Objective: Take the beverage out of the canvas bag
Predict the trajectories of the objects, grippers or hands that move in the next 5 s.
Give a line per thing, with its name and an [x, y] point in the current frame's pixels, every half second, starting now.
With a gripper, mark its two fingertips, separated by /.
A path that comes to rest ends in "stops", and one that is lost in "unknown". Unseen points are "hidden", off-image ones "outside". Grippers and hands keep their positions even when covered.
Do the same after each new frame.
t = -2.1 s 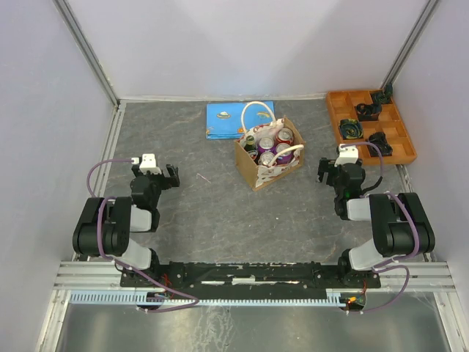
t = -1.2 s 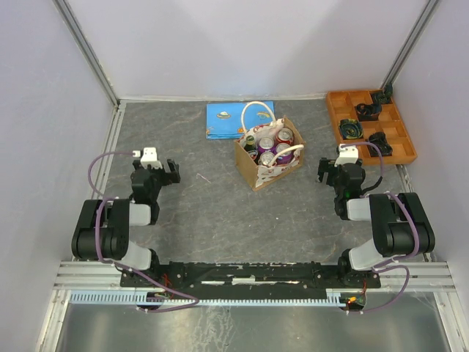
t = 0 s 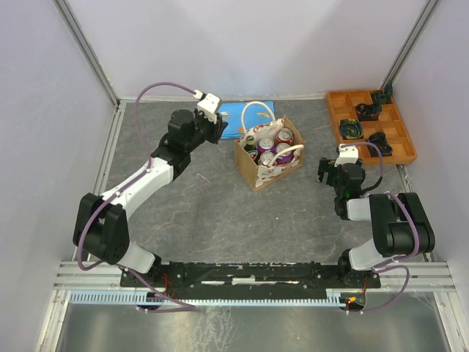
green glass bottle: [251, 153] [251, 153] [251, 153] [251, 153] [251, 153] [251, 153] [251, 153] [251, 153] [251, 153] [252, 147] [252, 126]
robot's left gripper: [223, 120]/[228, 123] [243, 108]/[246, 110] [247, 102]/[265, 116] [258, 111]/[258, 111] [262, 117]/[270, 125] [253, 134]/[263, 144] [254, 127]/[263, 137] [255, 134]/[263, 143] [257, 136]/[262, 141] [259, 131]/[264, 136] [264, 98]/[270, 104]

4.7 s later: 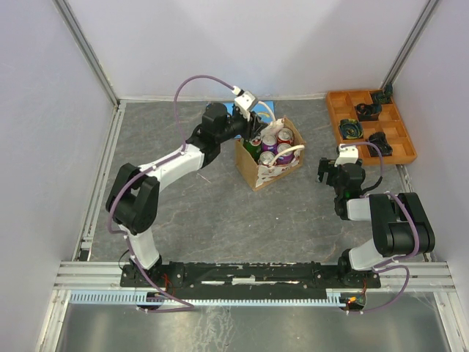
green glass bottle: [253, 142] [251, 110] [239, 106] [197, 114] [191, 138] [195, 148] [193, 150] [191, 153] [191, 154] [191, 154] hidden
robot's left gripper: [262, 118]/[268, 123] [261, 80]/[267, 87] [249, 72]/[256, 79] [199, 76]/[208, 80] [189, 107]/[197, 109] [196, 122]/[203, 124] [190, 126]/[197, 128] [186, 129]/[197, 132] [180, 116]/[201, 124] [213, 90]/[233, 106] [250, 118]/[264, 135]

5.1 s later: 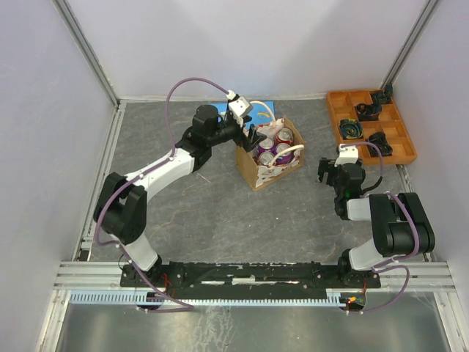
robot's left gripper: [252, 119]/[266, 136] [261, 127]/[272, 144] [261, 131]/[272, 149] [263, 141]/[274, 160] [260, 143]/[273, 161] [259, 144]/[273, 162] [261, 146]/[276, 164] [261, 145]/[277, 163] [262, 145]/[278, 162] stops

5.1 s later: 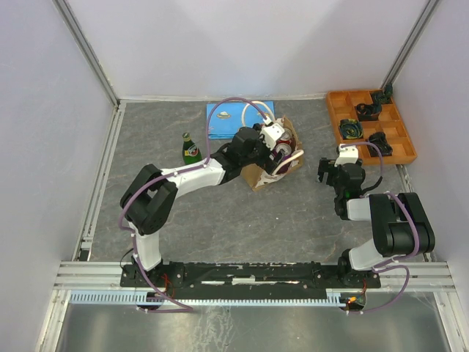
red soda can: hidden hidden hidden [265, 162] [265, 162] hidden hidden hidden hidden [266, 147] [246, 124]
robot's left gripper: [265, 144]/[281, 161] [263, 143]/[279, 160] [259, 142]/[276, 158] [259, 137]/[277, 152] [255, 147]/[274, 161] [256, 151]/[275, 164] [257, 153]/[275, 166] [259, 155]/[275, 167] [262, 156]/[274, 165] [264, 135]/[276, 146] [249, 116]/[263, 126]

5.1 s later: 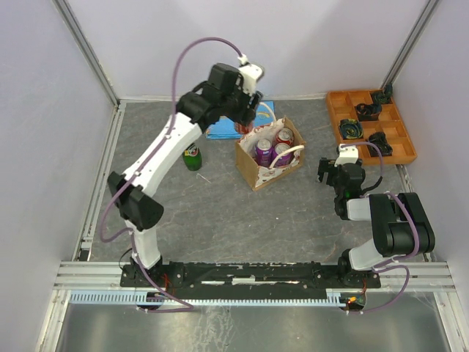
red soda can: [244, 122] [213, 133] [215, 161] [216, 165] stops
robot's left gripper: [238, 106]/[253, 116] [206, 123]/[222, 130] [209, 149]/[224, 155] [210, 156]/[224, 161] [206, 152]/[227, 159] [221, 113]/[241, 124] [260, 128]/[262, 130] [258, 129]/[269, 142] [260, 139]/[271, 151] [258, 141]/[269, 153] [258, 144]/[268, 155]

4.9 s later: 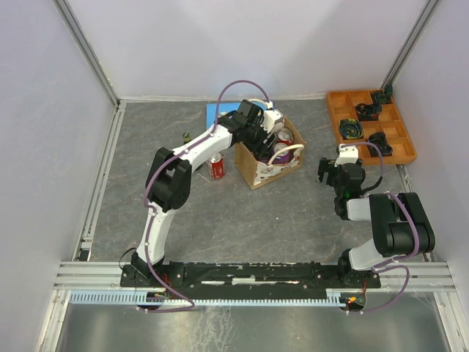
purple soda can: [264, 152] [264, 137] [263, 119] hidden hidden [188, 179] stops
robot's left gripper: [258, 144]/[268, 155] [257, 140]/[268, 151] [248, 102]/[262, 116] [192, 135]/[210, 144] [184, 170]/[203, 175] [182, 176]/[199, 179] [178, 177]/[196, 178] [177, 167]/[200, 168] [205, 118]/[228, 127] [257, 123]/[274, 137] [268, 132]/[283, 146]

